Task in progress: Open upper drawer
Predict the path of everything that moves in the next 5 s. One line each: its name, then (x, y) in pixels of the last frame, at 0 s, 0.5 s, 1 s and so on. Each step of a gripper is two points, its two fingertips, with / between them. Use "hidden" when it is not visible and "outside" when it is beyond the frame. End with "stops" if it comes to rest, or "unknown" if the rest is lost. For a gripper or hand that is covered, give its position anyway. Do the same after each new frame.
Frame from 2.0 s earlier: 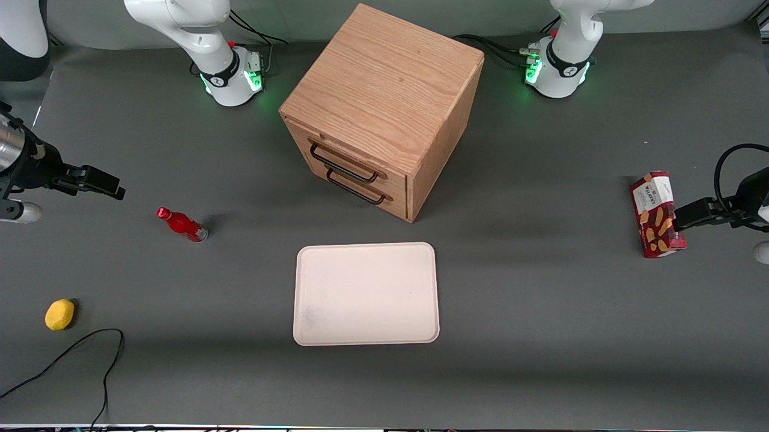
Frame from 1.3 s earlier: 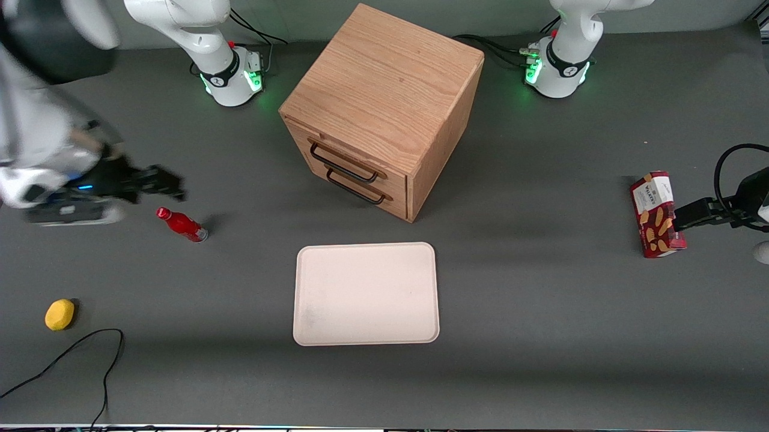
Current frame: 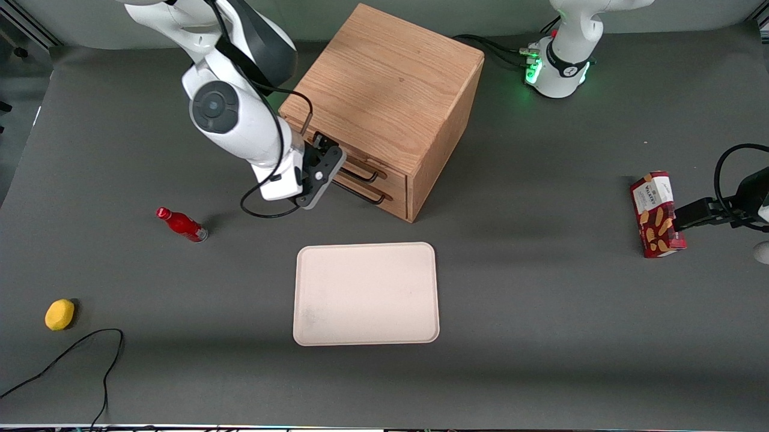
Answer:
upper wooden drawer with black handle: (369, 121) (369, 121) (367, 125) (353, 149) (336, 177) (327, 193) (322, 202) stops
gripper: (313, 194)/(335, 161) (321, 192)/(342, 159) (322, 202)/(343, 170) (303, 229)/(327, 199) (270, 257)/(299, 230) (253, 275)/(285, 248) (233, 289)/(267, 264) (169, 272)/(211, 250) (102, 192)/(145, 189) (85, 180)/(129, 180) (98, 211)/(142, 210)

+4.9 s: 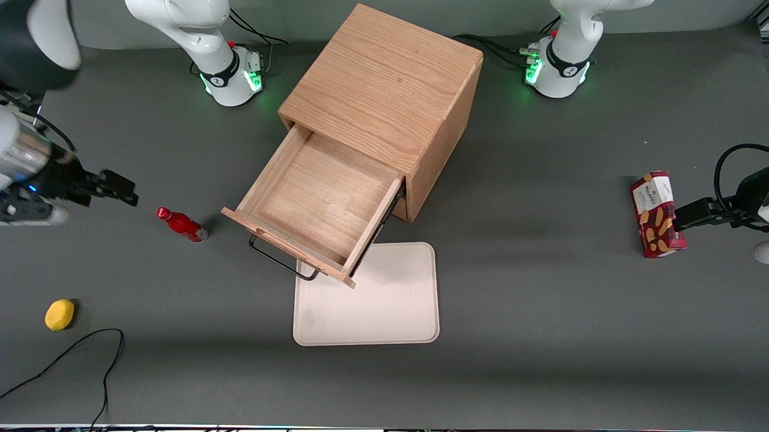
upper wooden drawer with black handle: (322, 202) (322, 202) (324, 198) (327, 195) (347, 160) (367, 124) stops
gripper: (93, 204)/(136, 203) (142, 274)/(185, 258) (188, 312)/(223, 285) (236, 308)/(266, 280) (284, 275)/(312, 249) (317, 224)/(347, 201) (313, 212)/(348, 197) (291, 200)/(331, 209) (142, 201)/(182, 215) (82, 187)/(124, 192) (73, 182)/(116, 185)

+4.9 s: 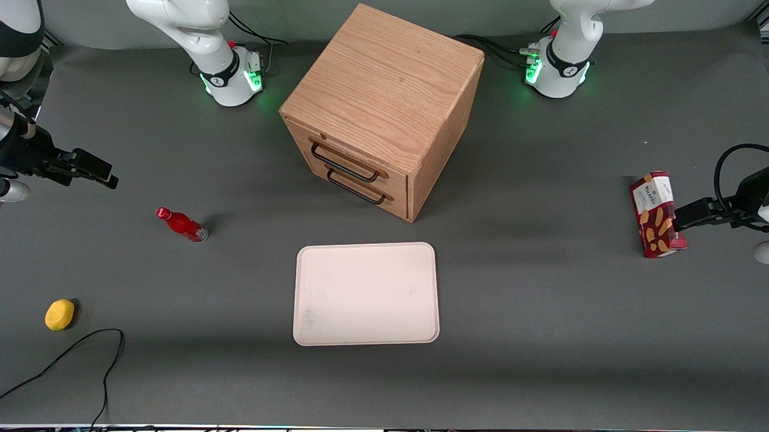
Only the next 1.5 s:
gripper: (73, 182)/(115, 185) (86, 193)/(127, 195) (154, 191)/(198, 182) (236, 197)/(267, 163)

